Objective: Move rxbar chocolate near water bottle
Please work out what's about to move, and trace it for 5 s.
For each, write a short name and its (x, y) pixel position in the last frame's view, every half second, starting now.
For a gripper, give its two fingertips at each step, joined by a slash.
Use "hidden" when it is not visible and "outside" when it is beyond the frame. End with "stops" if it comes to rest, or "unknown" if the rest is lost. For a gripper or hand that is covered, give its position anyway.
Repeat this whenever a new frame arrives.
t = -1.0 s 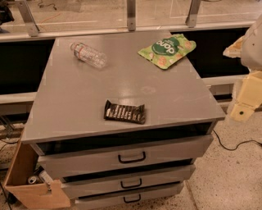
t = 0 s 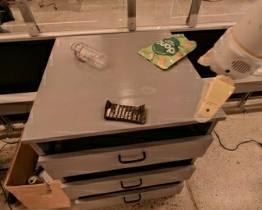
black chocolate rxbar: (124, 113) (124, 113) (124, 113) (124, 113) (124, 113) (124, 113) (123, 114) (126, 107) (129, 97) (125, 87) (119, 79)
robot gripper with yellow fingers: (201, 120)/(199, 62) (176, 124)/(178, 71) (152, 129)/(157, 80) (136, 130)/(142, 87) (120, 132)/(126, 94) (117, 127)/(121, 98) (115, 121)/(116, 104) (118, 114)/(119, 98) (121, 103)/(122, 87) (117, 93)/(117, 79) (112, 84)/(113, 71)

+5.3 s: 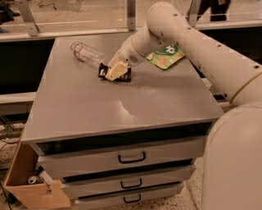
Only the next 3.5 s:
robot gripper with yellow fingers: (109, 78)/(109, 66) (109, 77)/(110, 65) (109, 77)/(110, 65) (109, 76)/(111, 64) (111, 78)/(115, 54) (115, 78)/(122, 41) (128, 74)/(137, 35) (139, 72)/(149, 31)

